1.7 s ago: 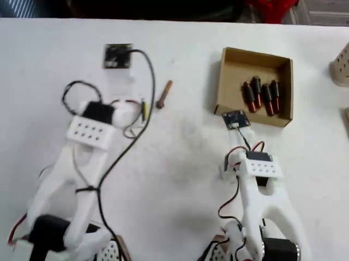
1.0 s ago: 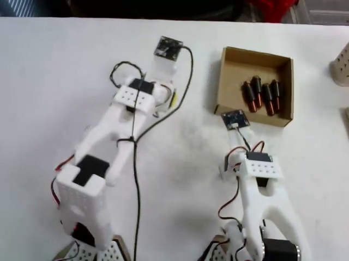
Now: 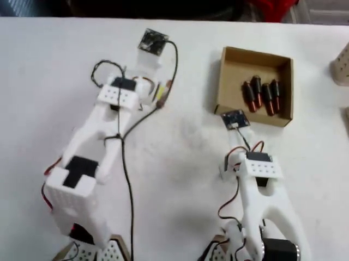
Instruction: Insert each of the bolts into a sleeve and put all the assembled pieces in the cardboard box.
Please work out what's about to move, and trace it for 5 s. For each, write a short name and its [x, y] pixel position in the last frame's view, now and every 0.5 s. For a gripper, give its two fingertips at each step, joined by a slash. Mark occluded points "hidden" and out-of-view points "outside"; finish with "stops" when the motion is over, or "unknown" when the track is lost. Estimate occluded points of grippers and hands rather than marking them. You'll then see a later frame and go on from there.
rusty bolt: [164, 95] [164, 95] [164, 95] [164, 95] [164, 95] [164, 95] [164, 95] [164, 95] hidden hidden [178, 107]
left gripper: [146, 90]/[159, 95] [146, 86]/[160, 90] [147, 81]/[161, 85] [142, 79]/[156, 84] [104, 104]/[121, 106] [73, 144]/[91, 143] [68, 165]/[84, 162] [62, 169]/[76, 166] [60, 169]/[73, 166] stops
right gripper: [227, 171]/[236, 169] [227, 170]/[236, 168] [227, 168]/[236, 167] [227, 167]/[236, 165] [226, 165]/[234, 163] [226, 162]/[234, 159] [210, 150]/[220, 146] [177, 138]/[190, 132] [161, 120]/[175, 114] [162, 108]/[175, 103] [169, 106]/[180, 102]

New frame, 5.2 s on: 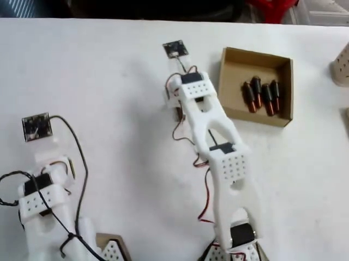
rusty bolt: [178, 107] [181, 122] [172, 137] [169, 144] [169, 144] [169, 144] [171, 140] [171, 132] [168, 123] stops
right gripper: [173, 106]/[182, 103] [177, 118]/[185, 116] [170, 138]/[177, 133] [169, 149]/[176, 143] [169, 151]/[179, 145] [174, 155]/[184, 150] [179, 147]/[188, 143] [184, 138]/[194, 135] [185, 127]/[197, 124] [203, 141]/[217, 138] [221, 155]/[236, 151]

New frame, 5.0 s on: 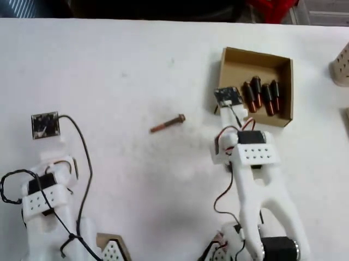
left gripper: [65, 169]/[77, 166] [65, 169]/[77, 166] [65, 169]/[77, 166] [65, 169]/[77, 166] [65, 169]/[77, 166] [65, 169]/[77, 166] [76, 157]/[90, 156] [115, 132]/[131, 135] [156, 122]/[172, 133] [168, 119]/[182, 131] [168, 114]/[180, 125]
right gripper: [221, 155]/[236, 151] [223, 161]/[239, 157] [225, 165]/[240, 161] [226, 166]/[239, 160] [227, 165]/[237, 161] [226, 163]/[236, 160] [223, 160]/[233, 157] [221, 153]/[231, 150] stops

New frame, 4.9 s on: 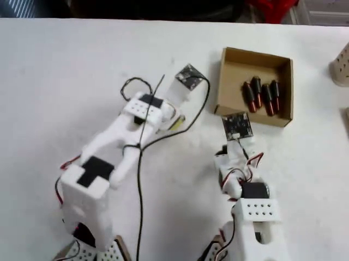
rusty bolt: [168, 123] [168, 123] hidden hidden hidden hidden hidden hidden hidden [155, 108] [158, 107]
black sleeve: [225, 148] [225, 149] [225, 150] [225, 150] [214, 152] [206, 135] [185, 125] [166, 128] [166, 130] stops
left gripper: [168, 114]/[180, 125] [168, 115]/[180, 126] [172, 116]/[183, 127] [174, 118]/[180, 124] [172, 119]/[176, 124] [156, 123]/[162, 127] [135, 115]/[141, 117] [136, 107]/[144, 109] [144, 107]/[153, 109] [151, 108]/[162, 110] [153, 108]/[164, 110]
right gripper: [220, 151]/[231, 148] [220, 152]/[231, 149] [220, 152]/[231, 149] [220, 152]/[231, 149] [209, 154]/[219, 150] [200, 137]/[211, 133] [178, 127]/[190, 122] [159, 129]/[171, 123] [160, 130]/[172, 124] stops

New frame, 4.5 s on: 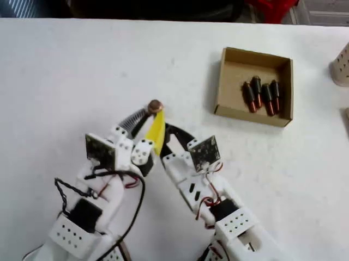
rusty bolt: [155, 108] [158, 107] [160, 107] [162, 107] [167, 118] [172, 122] [184, 120] [201, 120] [218, 117] [239, 103] [242, 88]
black sleeve: [166, 132] [166, 131] [166, 131] [166, 130] [168, 130] [172, 129] [184, 126] [201, 126] [214, 126] hidden hidden
left gripper: [151, 108]/[162, 110] [153, 108]/[164, 110] [156, 108]/[166, 109] [158, 108]/[168, 109] [156, 116]/[181, 126] [150, 122]/[185, 136] [133, 126]/[165, 137] [106, 135]/[132, 141] [86, 145]/[106, 146] [95, 160]/[105, 161] [98, 165]/[105, 167]
right gripper: [160, 130]/[172, 126] [160, 131]/[172, 126] [160, 131]/[172, 126] [160, 131]/[172, 126] [162, 130]/[174, 125] [166, 128]/[179, 123] [177, 126]/[190, 122] [194, 126]/[207, 123] [211, 121]/[224, 119] [233, 95]/[244, 95] [238, 79]/[248, 80]

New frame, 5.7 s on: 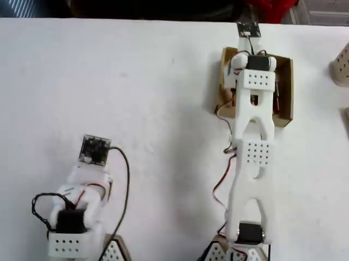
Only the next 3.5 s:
rusty bolt: [236, 92] hidden [246, 97] stops
left gripper: [99, 165]/[105, 167] [99, 165]/[105, 167] [99, 165]/[105, 167] [97, 167]/[104, 169] [96, 170]/[102, 171] [94, 172]/[100, 173] stops
right gripper: [232, 86]/[242, 85] [230, 90]/[249, 88] [237, 78]/[253, 78] [244, 98]/[258, 98] [250, 127]/[263, 128] [242, 160]/[254, 160] [239, 166]/[247, 165] [236, 165]/[243, 163]

